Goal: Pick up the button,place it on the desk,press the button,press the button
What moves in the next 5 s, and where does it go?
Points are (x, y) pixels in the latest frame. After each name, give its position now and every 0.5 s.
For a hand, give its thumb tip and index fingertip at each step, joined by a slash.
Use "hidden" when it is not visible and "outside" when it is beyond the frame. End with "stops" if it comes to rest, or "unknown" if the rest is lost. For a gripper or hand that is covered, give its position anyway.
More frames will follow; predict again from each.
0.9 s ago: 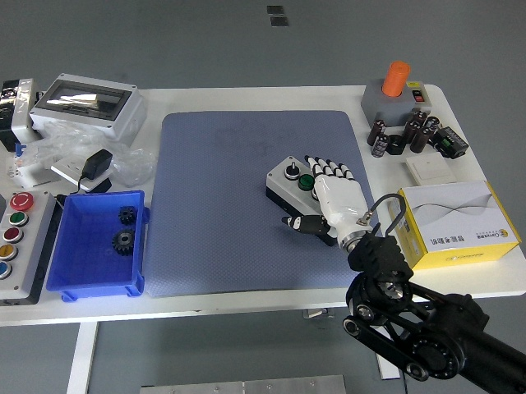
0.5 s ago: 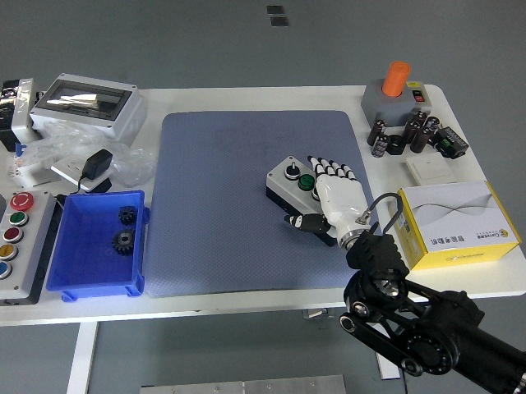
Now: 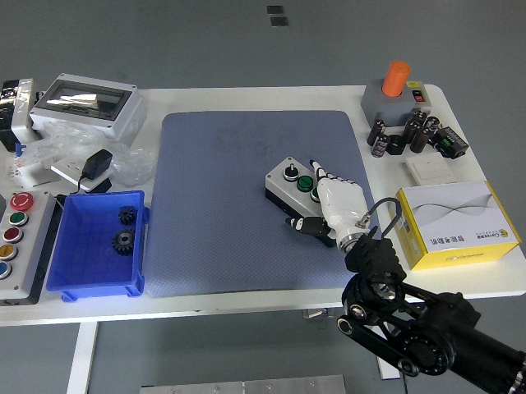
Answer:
grey push-button control box: (309, 200) (310, 203) (294, 193) (265, 205) (257, 221) (262, 223) stops
white and black robot hand: (286, 221)/(311, 162) (291, 219)/(311, 169) (280, 211)/(294, 159) (258, 228)/(254, 173) (254, 245)/(239, 191) (258, 247)/(243, 195) (261, 247)/(245, 196) (258, 241)/(244, 183) (268, 212)/(258, 144) (290, 211)/(271, 172) (294, 216)/(271, 196)

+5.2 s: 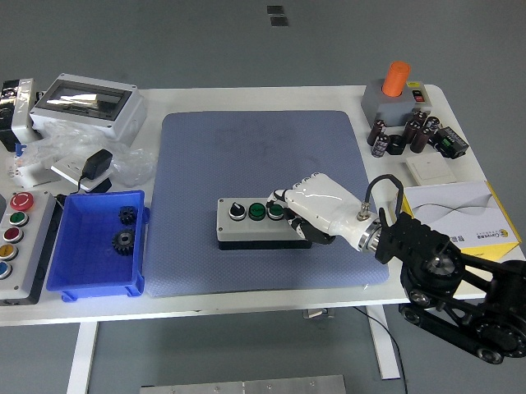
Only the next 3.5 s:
white and black robot hand: (290, 220)/(268, 205) (294, 226)/(275, 206) (291, 220)/(272, 196) (300, 196)/(281, 163) (330, 172)/(329, 120) (389, 151)/(389, 115) (417, 146)/(411, 111) (428, 144)/(420, 108)

